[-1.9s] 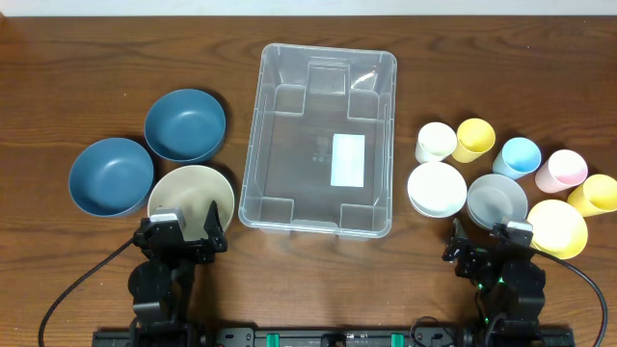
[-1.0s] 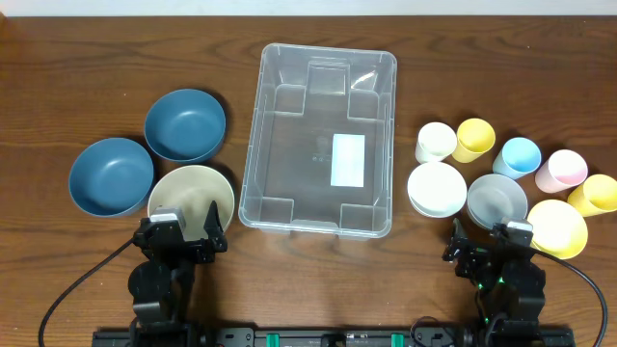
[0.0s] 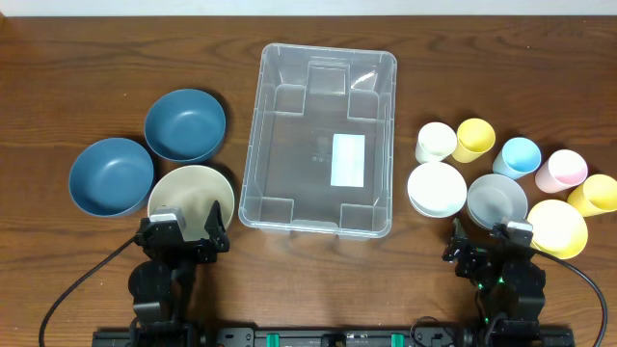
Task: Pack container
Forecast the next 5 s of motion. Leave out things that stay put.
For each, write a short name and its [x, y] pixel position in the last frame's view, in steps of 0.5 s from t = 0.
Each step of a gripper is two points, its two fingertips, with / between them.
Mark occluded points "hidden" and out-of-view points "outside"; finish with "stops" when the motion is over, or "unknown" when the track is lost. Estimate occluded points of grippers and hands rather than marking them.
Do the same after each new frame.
large cream bowl: [191, 205] [191, 205] [191, 205] [191, 205] [191, 205] [191, 205] [189, 209] [183, 183] [211, 109] [309, 90] [322, 103]
robot's left gripper: [169, 206]/[216, 203] [139, 222]/[187, 203] [127, 226]/[173, 198] [137, 244]/[174, 215] [162, 235]/[172, 228] [164, 249]/[181, 236] [169, 250]/[169, 250] [136, 205]/[137, 205] [190, 116]/[190, 116] [279, 102]/[280, 101] [300, 103]/[301, 102]

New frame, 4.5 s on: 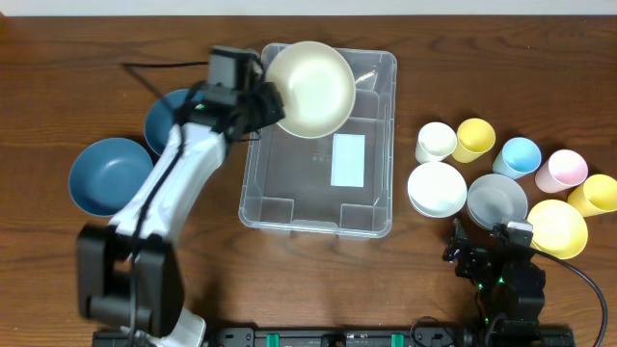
large cream bowl: [309, 90] [322, 103] [335, 116] [340, 121] stops
large dark blue bowl: [111, 177] [111, 177] [111, 177] [111, 177] [111, 177] [111, 177] [117, 185] [138, 151] [188, 114] [273, 116] [341, 118]
robot's left gripper: [279, 102]/[280, 101] [300, 103]/[301, 102] [300, 93]/[316, 91] [246, 85]/[279, 81] [72, 182]/[104, 152] [78, 226]/[97, 193] [102, 221]/[103, 220] [64, 195]/[64, 194] [199, 112]/[200, 112] [297, 110]/[299, 110] [265, 98]/[289, 98]

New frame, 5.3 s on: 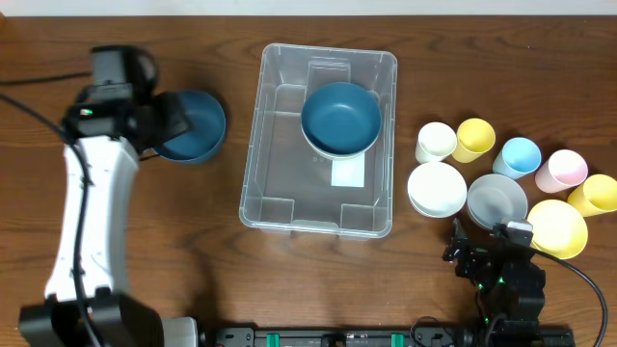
large dark blue bowl: [185, 126] [189, 133] [192, 139] [212, 97] [317, 101] [337, 111] [342, 115] stops
robot's left gripper: [157, 127]/[182, 116] [149, 164]/[170, 151] [160, 159]/[161, 158] [155, 104]/[156, 104] [282, 97]/[283, 97] [294, 99]/[313, 102] [197, 94]/[242, 94] [126, 125]/[182, 110] stops
robot's right gripper: [454, 221]/[503, 230] [454, 221]/[503, 230] [454, 221]/[503, 230] [454, 221]/[503, 230] [454, 221]/[503, 230] [454, 221]/[503, 230] [454, 221]/[503, 230] [455, 217]/[503, 227] [449, 204]/[490, 215] [483, 164]/[532, 188] [562, 203]/[590, 251]

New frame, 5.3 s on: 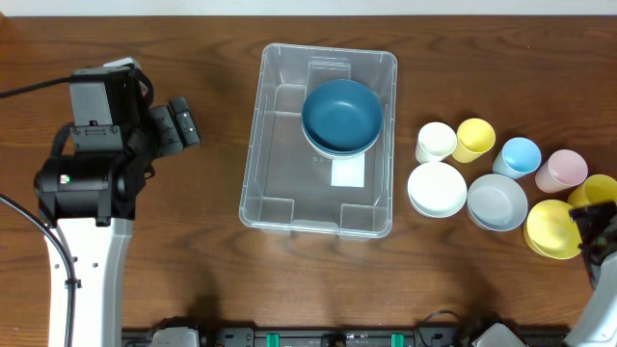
small yellow bowl: [556, 229] [556, 229] [553, 240] [562, 231] [481, 161] [334, 130] [291, 171] [290, 178] stops
robot's right gripper: [585, 223]/[602, 271] [556, 247]/[566, 283] [553, 268]/[554, 272] [568, 258]/[568, 258] [499, 151]/[499, 151] [358, 130]/[358, 130] [315, 165]/[315, 165] [300, 163]/[317, 157] [463, 110]/[496, 120] [534, 169]/[562, 195] [498, 215]/[515, 235]

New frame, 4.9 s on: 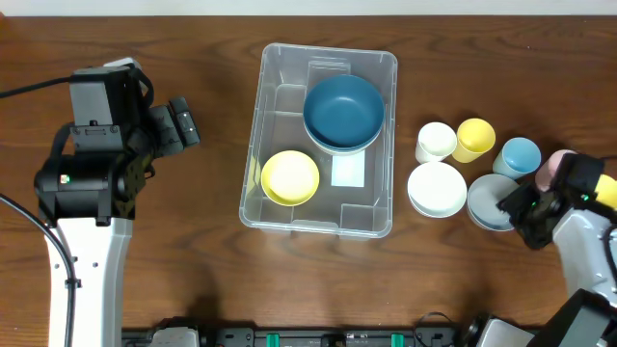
small grey bowl: [496, 202] [494, 207] [492, 166] [357, 157] [287, 174] stops
small white bowl: [437, 190] [434, 190] [433, 190] [433, 190] [433, 190] [433, 190] [433, 190] [433, 190] [429, 195] [426, 185] [376, 151]
robot's right gripper: [502, 207]/[520, 229] [507, 230]/[507, 230] [519, 183]/[519, 183] [365, 145]/[365, 145] [302, 171]/[316, 167] [344, 132]/[375, 127] [465, 149]/[501, 162] [443, 189]/[471, 204] [447, 207]/[455, 211] [448, 202]/[448, 202] [426, 130]/[426, 130]

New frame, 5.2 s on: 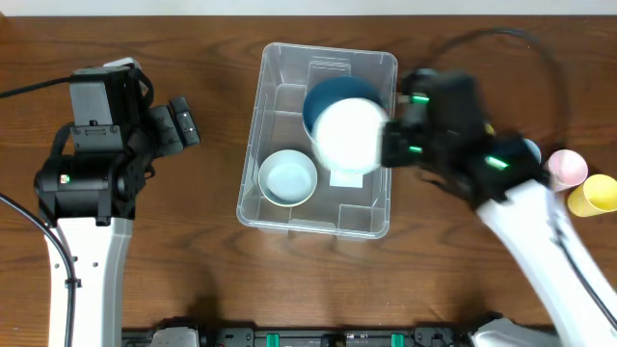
small white bowl: [351, 136] [289, 173] [288, 175] stops
yellow cup: [594, 196] [594, 196] [594, 196] [594, 196] [594, 196] [593, 197] [584, 189] [519, 129] [383, 125] [364, 136] [346, 146]
robot's right gripper: [369, 133]/[369, 133] [302, 166]/[319, 160] [441, 117]/[479, 123] outside [605, 190]/outside [603, 208]/[614, 240] [609, 215]/[609, 215] [523, 133]/[523, 133] [377, 136]/[377, 136] [357, 168]/[357, 168] [358, 150]/[358, 150]

